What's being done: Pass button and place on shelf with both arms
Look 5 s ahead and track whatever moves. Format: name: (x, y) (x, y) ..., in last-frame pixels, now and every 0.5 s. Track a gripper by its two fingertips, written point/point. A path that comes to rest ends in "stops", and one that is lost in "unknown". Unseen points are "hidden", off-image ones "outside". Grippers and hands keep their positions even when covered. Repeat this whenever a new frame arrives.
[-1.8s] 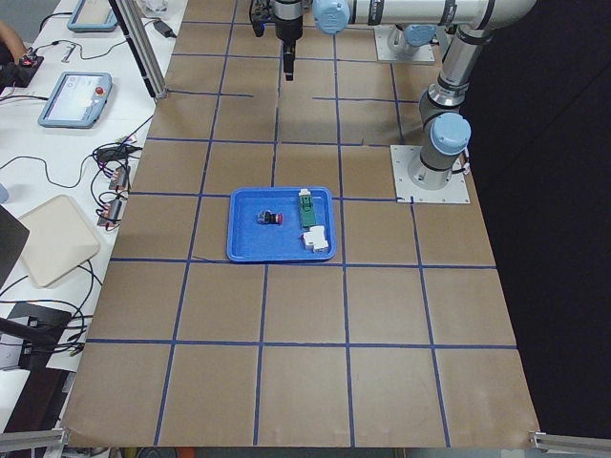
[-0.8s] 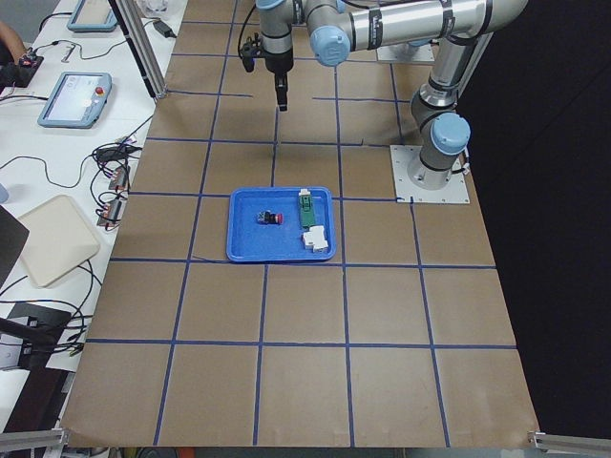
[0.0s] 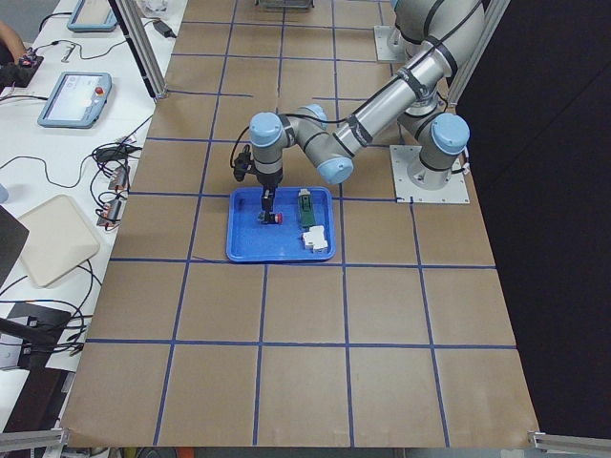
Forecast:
black push button with red cap: (270, 218) (270, 218) (270, 217) (266, 211) (258, 169) (250, 115) (256, 76) (264, 41) (271, 10) hidden hidden
black robot gripper: (266, 217)/(267, 208) (270, 221)/(270, 212) (273, 224)/(273, 215) (268, 217)/(269, 210) (258, 173)/(263, 169) (247, 117)/(255, 116) (252, 78)/(260, 77) (260, 42)/(268, 41) (267, 11)/(274, 10) outside outside

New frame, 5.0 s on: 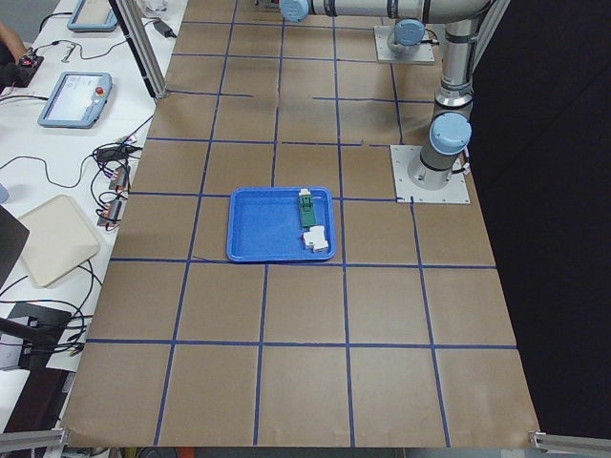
black robot gripper: outside outside outside outside outside outside outside (259, 44)/(254, 38) (269, 57)/(265, 52) (279, 71)/(277, 66) (287, 81)/(287, 76)

